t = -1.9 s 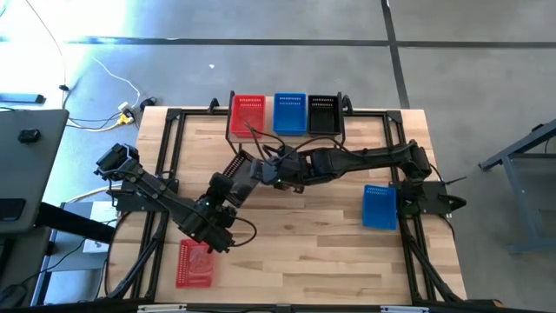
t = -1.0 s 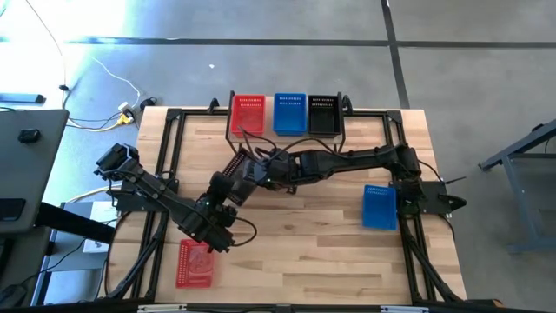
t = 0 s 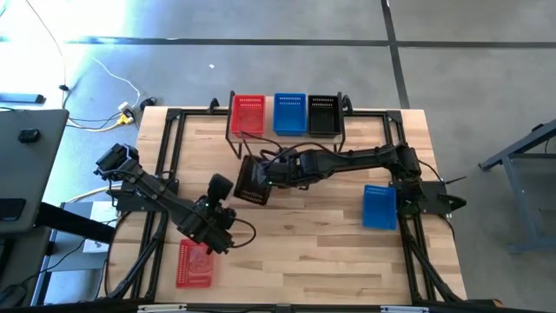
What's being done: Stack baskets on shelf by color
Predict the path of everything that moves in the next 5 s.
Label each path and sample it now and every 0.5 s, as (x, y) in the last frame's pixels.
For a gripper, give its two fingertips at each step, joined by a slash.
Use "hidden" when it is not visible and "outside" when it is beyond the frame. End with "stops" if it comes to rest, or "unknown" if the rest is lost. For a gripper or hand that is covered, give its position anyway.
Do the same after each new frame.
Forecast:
black plastic basket: (255, 181) (262, 186) (271, 183) (286, 163) (301, 140) (316, 117) (328, 100) (328, 106) (328, 110) (327, 111) (326, 116)
robot's left gripper: (223, 188)/(218, 196) (227, 194)/(222, 203) (226, 187)/(222, 197) (225, 165)/(223, 177) (224, 149)/(224, 160) (220, 138)/(222, 148) stops
robot's right gripper: (272, 178)/(272, 178) (279, 182)/(279, 182) (285, 180)/(285, 180) (302, 155)/(302, 155) (327, 112)/(327, 112) (342, 94)/(342, 94) (343, 102)/(343, 102) (341, 108)/(341, 108) stops

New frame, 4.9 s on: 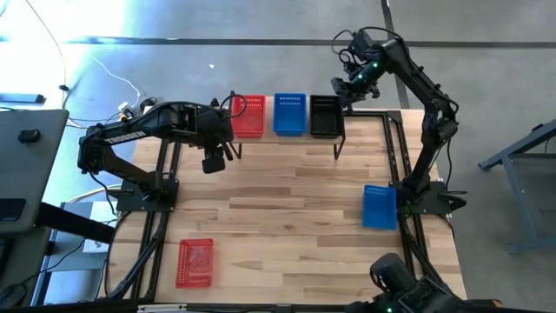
red plastic basket: (195, 263) (195, 263) (195, 263) (195, 263) (195, 263) (195, 263) (195, 263) (195, 263) (194, 264) (197, 264) (213, 256)
robot's left gripper: (221, 138)/(223, 149) (222, 142)/(224, 152) (211, 162)/(213, 171) (195, 180)/(197, 190) (185, 198)/(185, 208) (188, 223)/(186, 233) (191, 233)/(189, 244) (194, 234)/(192, 244) (195, 236)/(194, 244) (195, 243)/(195, 244) (210, 234)/(210, 234)
robot's right gripper: (338, 105)/(342, 105) (344, 105)/(348, 104) (339, 118)/(342, 116) (326, 132)/(330, 130) (319, 152)/(323, 150) (317, 175)/(321, 173) (317, 184)/(321, 181) (314, 185)/(318, 182) (315, 187)/(319, 184) stops

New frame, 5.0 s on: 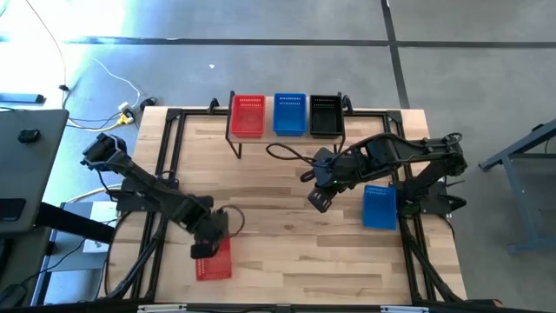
red plastic basket: (213, 256) (232, 223) (235, 199) (241, 176) (238, 175) (235, 175) (235, 174) (241, 174) (245, 176) (249, 173) (256, 171)
robot's left gripper: (210, 234)/(210, 234) (224, 205)/(224, 205) (225, 181)/(225, 182) (226, 164)/(226, 164) (225, 160)/(225, 160) (222, 160)/(222, 160) (223, 156)/(223, 156) (231, 157)/(231, 157) (234, 157)/(234, 157) (234, 156)/(234, 158) (233, 154)/(235, 162)
robot's right gripper: (315, 190)/(318, 186) (309, 191)/(310, 185) (303, 187)/(301, 181) (286, 172)/(284, 166) (271, 164)/(269, 157) (269, 177)/(268, 171) (258, 173)/(260, 168) (254, 170)/(259, 163) (257, 172)/(261, 168) (260, 168)/(260, 168) (269, 164)/(269, 164)

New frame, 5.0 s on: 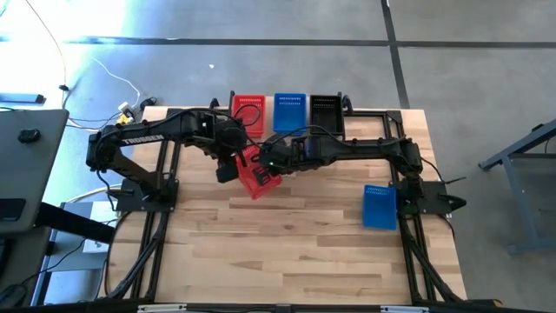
red plastic basket: (256, 171) (255, 168) (247, 134) (246, 107) (250, 100) (250, 108) (250, 113) (246, 115) stops
robot's left gripper: (233, 154)/(235, 162) (233, 139)/(234, 148) (216, 129)/(217, 139) (206, 135)/(207, 144) (201, 136)/(202, 146) stops
robot's right gripper: (269, 164)/(269, 164) (269, 163)/(269, 163) (255, 137)/(255, 137) (261, 108)/(261, 108) (263, 107)/(263, 107) (263, 112)/(263, 112) (262, 112)/(265, 112) (255, 110)/(259, 111) (259, 111)/(264, 111) (276, 139)/(280, 137) (295, 180)/(298, 175)

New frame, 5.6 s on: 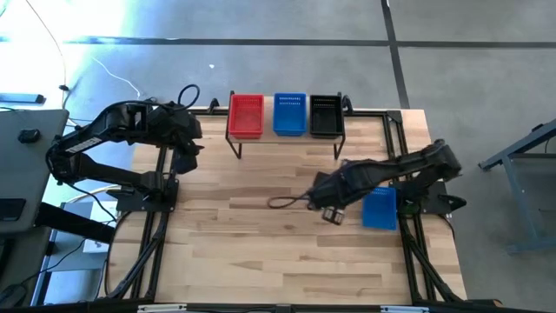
blue plastic basket: (380, 207) (380, 207) (380, 207) (380, 207) (380, 207) (379, 208) (368, 216) (340, 216) (301, 205) (279, 163) (281, 113)
robot's right gripper: (333, 197)/(335, 191) (360, 217)/(361, 211) (373, 229)/(373, 223) (372, 231)/(372, 225) (373, 230)/(374, 224) (377, 229)/(378, 226) (363, 232)/(364, 231) (335, 233)/(335, 233) (297, 221)/(297, 221) (279, 184)/(279, 184) (283, 132)/(283, 132)

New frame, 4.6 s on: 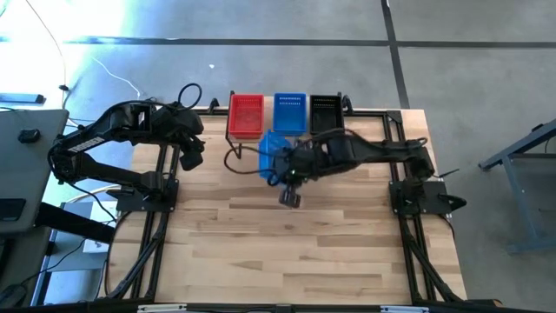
blue plastic basket: (276, 156) (282, 106) (293, 106) (294, 110) (293, 116) stops
robot's left gripper: (202, 134)/(205, 143) (202, 134)/(205, 143) (202, 134)/(205, 143) (202, 134)/(205, 143) (202, 134)/(205, 143) (202, 134)/(205, 143) (207, 139)/(210, 147) (218, 161)/(219, 169) (220, 176)/(219, 183) (224, 177)/(222, 184) (225, 176)/(225, 183)
robot's right gripper: (279, 177)/(279, 177) (285, 128)/(285, 128) (296, 126)/(296, 126) (296, 129)/(296, 129) (293, 130)/(294, 125) (285, 123)/(287, 117) (281, 121)/(284, 115) (269, 132)/(272, 126) (270, 126)/(274, 120) (328, 98)/(332, 92) (375, 115)/(378, 109)

